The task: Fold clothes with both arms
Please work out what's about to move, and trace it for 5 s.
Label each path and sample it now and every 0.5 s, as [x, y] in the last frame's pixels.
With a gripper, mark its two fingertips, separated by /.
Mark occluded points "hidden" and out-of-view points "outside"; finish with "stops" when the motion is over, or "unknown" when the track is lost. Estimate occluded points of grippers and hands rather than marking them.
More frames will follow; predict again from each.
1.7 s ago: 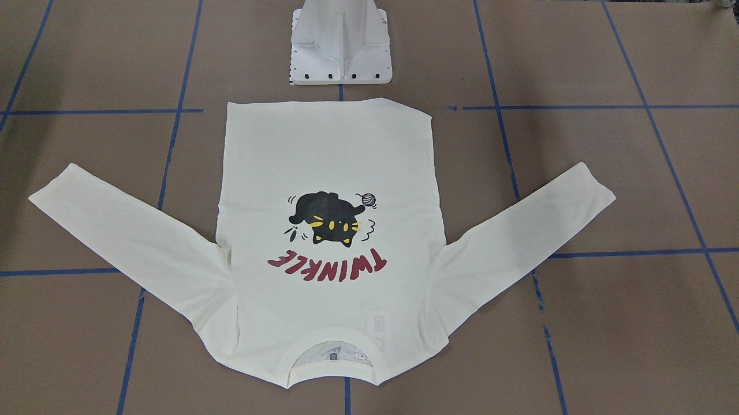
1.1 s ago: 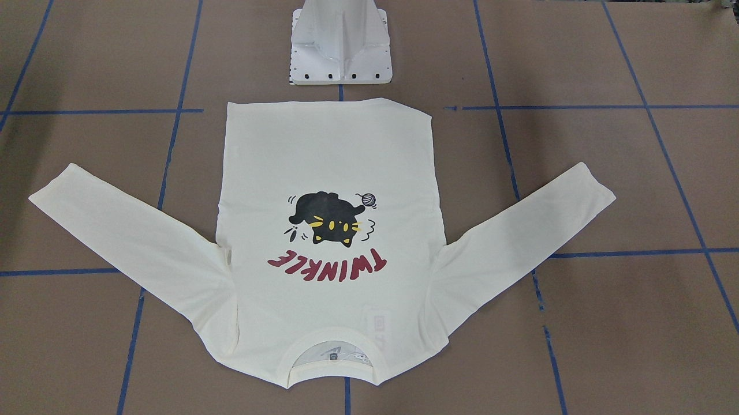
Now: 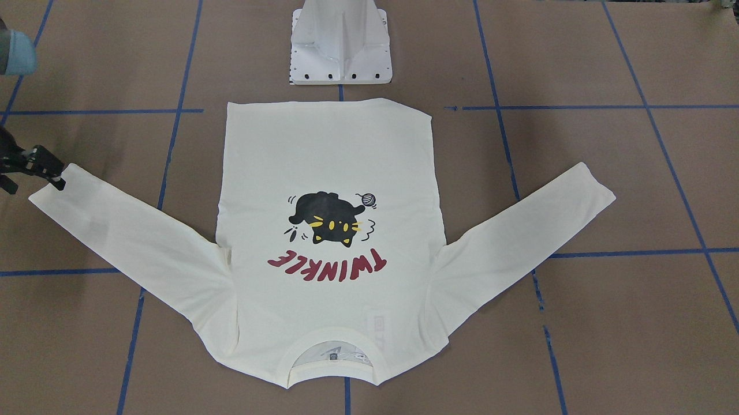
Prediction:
white long-sleeve cat shirt: [329, 242] [329, 242] [329, 242] [329, 242] [329, 242] [329, 241] [329, 240] [332, 240] [338, 242] [345, 242] [352, 241]
robot's right gripper: [61, 188]/[17, 192] [75, 186]/[32, 187] [70, 189]/[28, 188] [70, 189]/[29, 188] [72, 186]/[34, 186] [70, 186]/[42, 186] [63, 186]/[57, 186] [75, 183]/[73, 184] [135, 208]/[134, 209] [223, 250]/[221, 250] [348, 284]/[346, 284]

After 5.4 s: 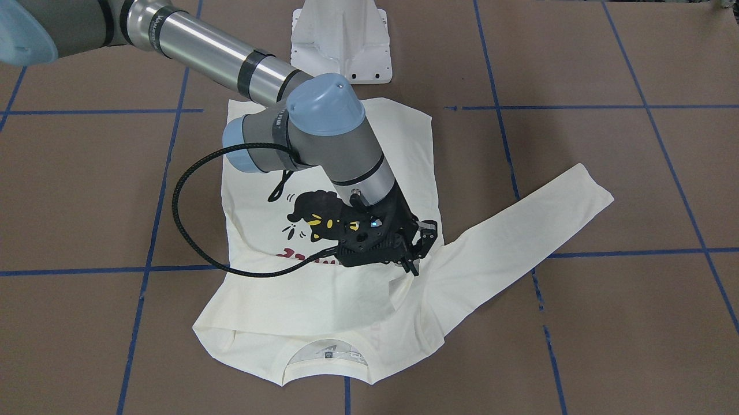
robot's left gripper: outside outside outside outside [704, 180]/[666, 179] [625, 163]/[594, 170] [619, 169]/[588, 180] [615, 182]/[584, 193] stops
robot's right gripper: [414, 272]/[412, 273] [422, 266]/[418, 267] [472, 256]/[437, 266] [454, 256]/[405, 265] [375, 247]/[322, 248] [214, 223]/[158, 228] [131, 208]/[72, 216] stops

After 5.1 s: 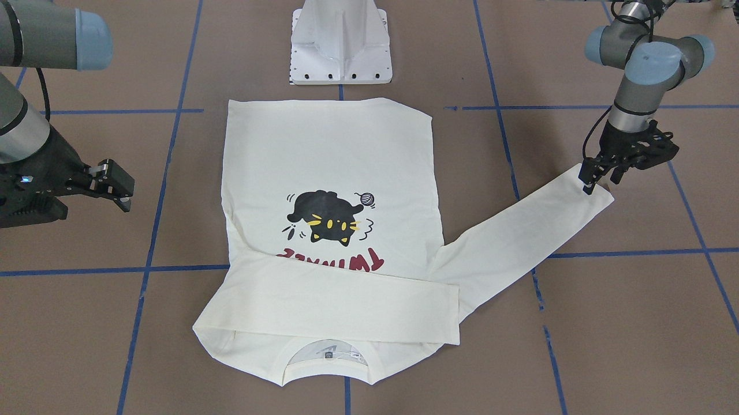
robot's left gripper: [613, 183]/[587, 193] [611, 183]/[585, 192] [605, 185]/[587, 192] [596, 189]/[593, 190] [596, 189]/[592, 191] [608, 183]/[584, 192] [609, 181]/[582, 191] [604, 182]/[582, 191] [596, 186]/[586, 190] [585, 185]/[583, 185] [560, 180]/[558, 180]
robot's right gripper: [127, 208]/[69, 215] [127, 208]/[69, 215] [129, 207]/[71, 214] [128, 207]/[70, 214] [128, 207]/[70, 214] [128, 207]/[70, 214] [128, 206]/[70, 214] [129, 206]/[71, 213] [128, 206]/[71, 213] [127, 207]/[69, 214] [113, 200]/[57, 206]

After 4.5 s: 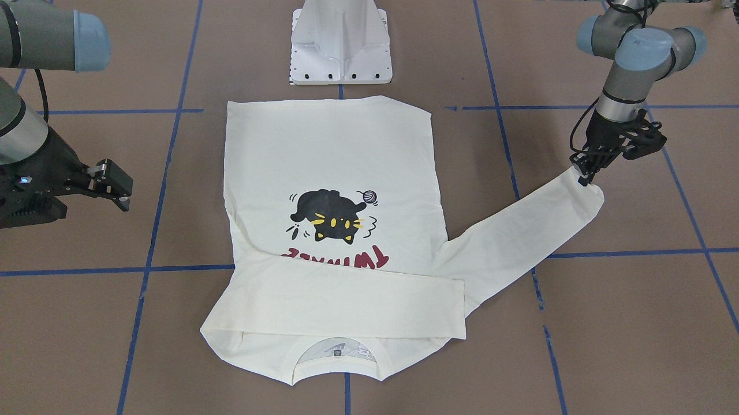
white long-sleeve cat shirt: [359, 239] [354, 240] [349, 241] [341, 240] [334, 240] stops
robot's left gripper: [584, 184]/[583, 185] [556, 180]/[555, 181] [483, 202]/[482, 202] [386, 224]/[385, 224] [290, 243]/[288, 244] [251, 249]/[248, 250] [234, 227]/[198, 233] [280, 213]/[235, 214] [386, 175]/[345, 171] [453, 123]/[413, 113] [458, 118]/[419, 108]
robot's right gripper: [126, 207]/[68, 214] [112, 199]/[55, 205] [79, 187]/[24, 192] [61, 182]/[8, 186] [60, 183]/[8, 186] [62, 185]/[9, 188] [64, 185]/[11, 189] [84, 180]/[34, 183] [168, 150]/[125, 150] [246, 108]/[209, 107] [254, 105]/[219, 104]

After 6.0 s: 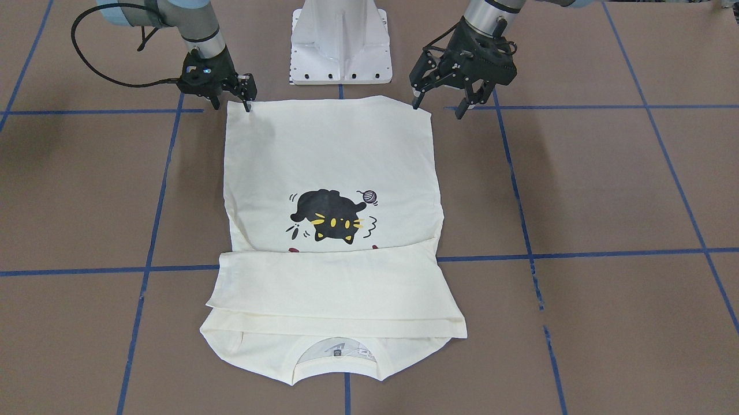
robot's left gripper: [456, 117]/[416, 108] [455, 117]/[416, 106] [456, 116]/[416, 106] [457, 117]/[417, 107] [442, 105]/[406, 102] [435, 92]/[404, 96] [439, 101]/[411, 106] [435, 111]/[408, 118] [432, 114]/[409, 120] [433, 114]/[411, 120] [429, 115]/[415, 119]
robot's right gripper: [249, 110]/[218, 108] [242, 110]/[228, 109] [239, 108]/[234, 107] [241, 105]/[239, 105] [241, 105]/[239, 105] [240, 107]/[239, 107] stops

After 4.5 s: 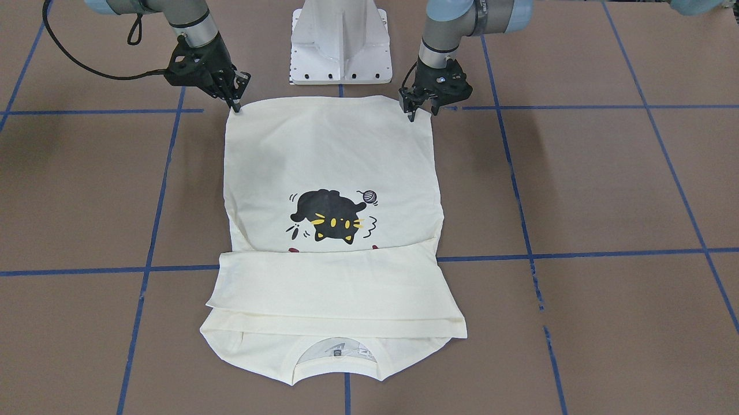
white long-sleeve cat shirt: [334, 240] [334, 238] [335, 237] [335, 233] [338, 219] [341, 205] [344, 193] [348, 228] [349, 236] [349, 241] [350, 247]
robot's left gripper: [433, 114]/[411, 120] [428, 116]/[416, 119] [421, 115]/[420, 115] [425, 94]/[424, 95] [418, 67]/[417, 67] [422, 44]/[421, 44] [436, 73]/[435, 73] [456, 129]/[455, 129] [470, 191]/[469, 192] [481, 223]/[480, 223] [471, 227]/[470, 227]
robot's right gripper: [238, 111]/[236, 111] [237, 112]/[236, 112] [236, 112]/[235, 112] [236, 103]/[234, 103] [225, 68]/[224, 69] [229, 54]/[228, 54] [241, 90]/[240, 90] [224, 160]/[223, 160] [220, 210]/[219, 210] [211, 231]/[210, 231] [221, 247]/[220, 247]

